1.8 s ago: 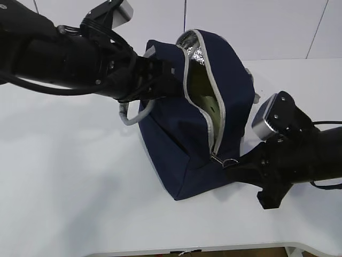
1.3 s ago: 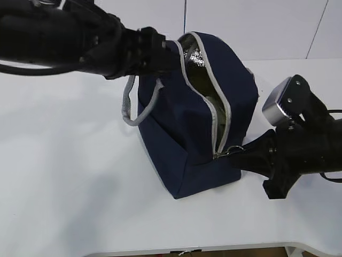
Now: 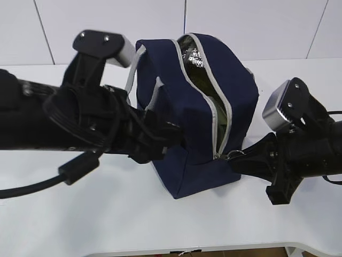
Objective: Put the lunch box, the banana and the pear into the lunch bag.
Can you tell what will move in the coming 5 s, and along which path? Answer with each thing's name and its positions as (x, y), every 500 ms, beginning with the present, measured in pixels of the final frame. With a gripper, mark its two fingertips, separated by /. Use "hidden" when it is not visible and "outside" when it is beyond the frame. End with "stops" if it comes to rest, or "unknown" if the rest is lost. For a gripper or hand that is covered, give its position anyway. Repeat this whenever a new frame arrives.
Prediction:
navy lunch bag: (194, 113) (194, 113) (195, 113) (196, 114) (197, 114) (197, 116) (196, 117) (195, 118) (194, 119) (195, 120) (196, 121)
robot's left gripper: (159, 125)/(181, 135) (179, 122)/(202, 131) (192, 130)/(198, 133) (195, 132)/(195, 132) (195, 132)/(195, 132) (196, 135)/(196, 135) (197, 134)/(197, 134) (199, 137)/(199, 137) (199, 136)/(199, 136) (199, 138)/(199, 138) (201, 143)/(201, 143)
robot's right gripper: (231, 166)/(231, 165) (229, 170)/(229, 169) (230, 171)/(230, 170) (235, 169)/(235, 168) (241, 157)/(241, 156) (241, 119)/(241, 118) (243, 81)/(243, 81) (230, 54)/(231, 54) (216, 30)/(217, 30) (195, 20)/(196, 20) (178, 19)/(178, 19)

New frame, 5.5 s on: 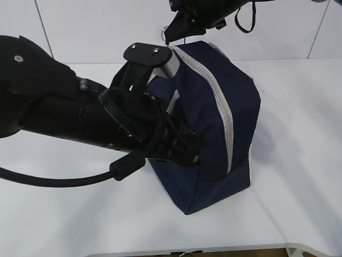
navy lunch bag: (199, 123) (195, 123) (191, 123) (187, 123) (177, 116) (172, 112) (173, 114) (173, 114) stops
robot's left gripper: (201, 149)/(201, 149) (200, 152)/(200, 152) (196, 153)/(196, 153) (154, 129)/(154, 129) (130, 110)/(130, 110) (117, 82)/(117, 82) (113, 80)/(113, 80) stops
robot's right gripper: (171, 36)/(172, 36) (175, 47)/(176, 47) (182, 53)/(182, 53) (200, 56)/(201, 56) (216, 55)/(216, 55) (234, 76)/(235, 75) (242, 81)/(243, 80) (249, 60)/(250, 60) (263, 79)/(265, 80) (267, 95)/(268, 95) (258, 115)/(259, 115)

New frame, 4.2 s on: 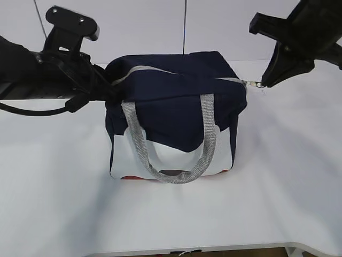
navy lunch bag: (174, 116) (173, 116) (172, 117) (171, 117) (170, 116) (168, 114) (167, 116) (163, 121) stops
robot's left gripper: (113, 81)/(113, 81) (113, 81)/(113, 81) (113, 81)/(113, 81) (114, 82)/(114, 82) (114, 82)/(114, 82) (114, 82)/(114, 83) (113, 87)/(122, 96) (76, 88)/(81, 106) outside outside outside
robot's right gripper: (268, 81)/(269, 82) (264, 103)/(265, 103) (252, 117)/(253, 117) (241, 121)/(242, 121) (221, 103)/(240, 109) (218, 83)/(242, 89) (229, 47)/(254, 52) (254, 14)/(281, 17) outside outside outside

